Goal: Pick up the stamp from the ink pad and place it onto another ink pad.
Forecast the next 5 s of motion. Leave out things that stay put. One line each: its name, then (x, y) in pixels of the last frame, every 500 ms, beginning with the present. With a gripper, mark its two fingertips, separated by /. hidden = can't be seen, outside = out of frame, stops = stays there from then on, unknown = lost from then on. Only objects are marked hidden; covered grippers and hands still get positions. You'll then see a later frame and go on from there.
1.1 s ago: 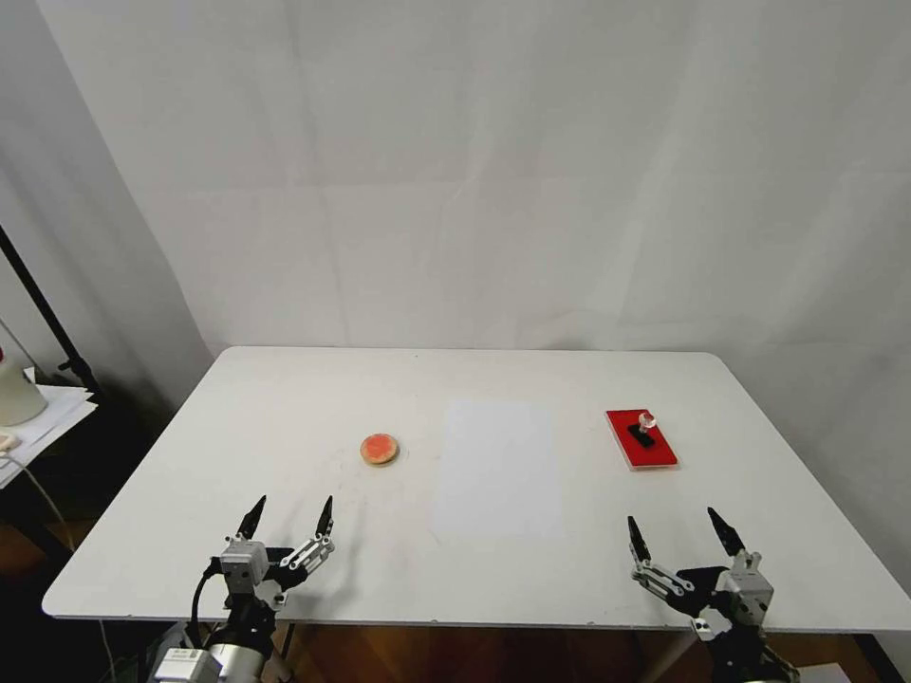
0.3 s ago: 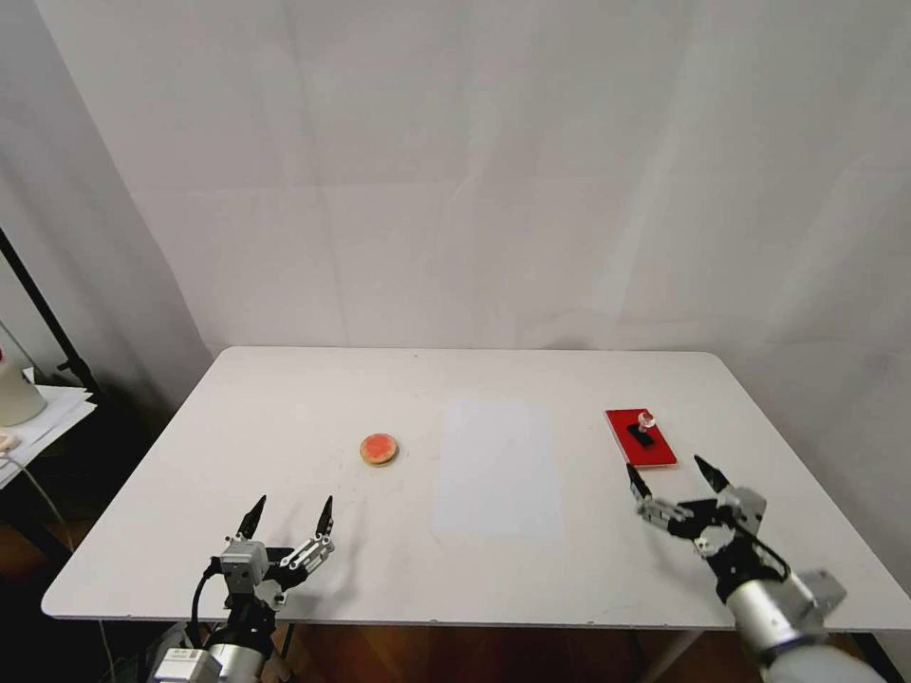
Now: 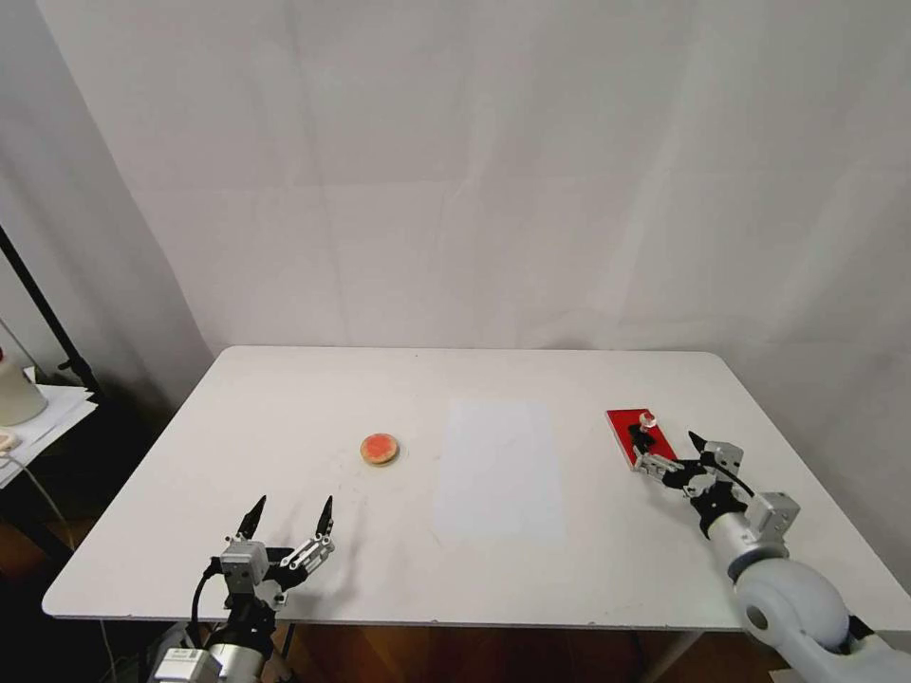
black stamp with clear knob: (643, 430) (643, 430) (646, 430) (644, 427) (627, 408) (535, 400) (494, 435) (457, 391) (390, 415) (373, 431) (373, 435)
robot's right gripper: (692, 429)/(636, 427) (680, 424)/(631, 420) (661, 424)/(642, 423) (648, 418)/(643, 417) (638, 398)/(633, 399) (529, 392)/(525, 394) (494, 434)/(490, 436) (459, 383)/(455, 386) (373, 408)/(369, 411) (375, 424)/(371, 427) (373, 428)/(369, 432)

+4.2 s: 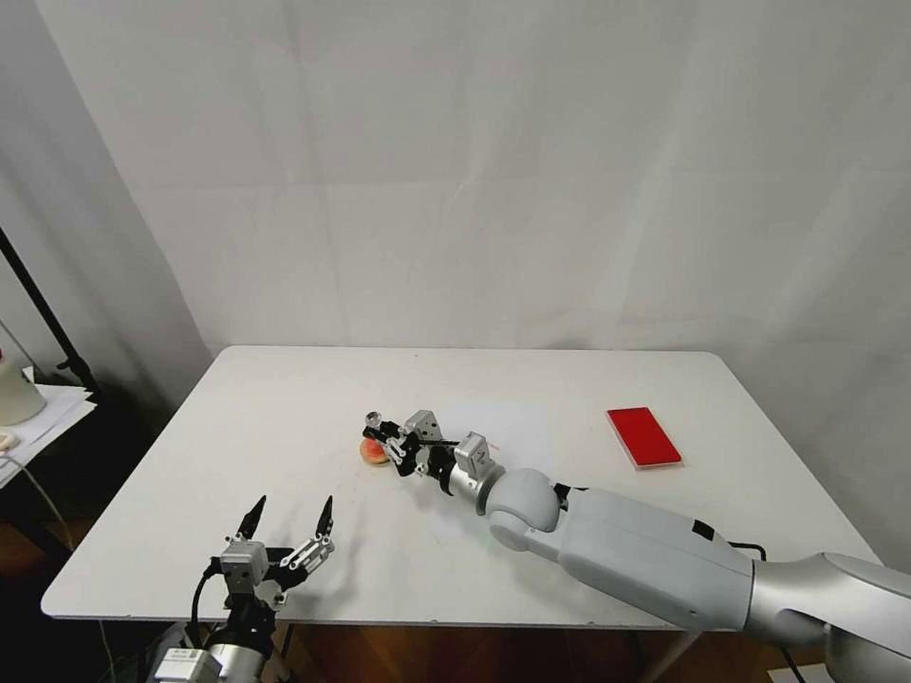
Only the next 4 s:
robot's right gripper: (374, 420)/(370, 423) (377, 428)/(373, 432) (371, 429)/(367, 433) (373, 432)/(369, 436) (380, 426)/(358, 447) (383, 420)/(340, 460) (387, 419)/(344, 459) (543, 375)/(496, 415) (775, 424)/(688, 433)

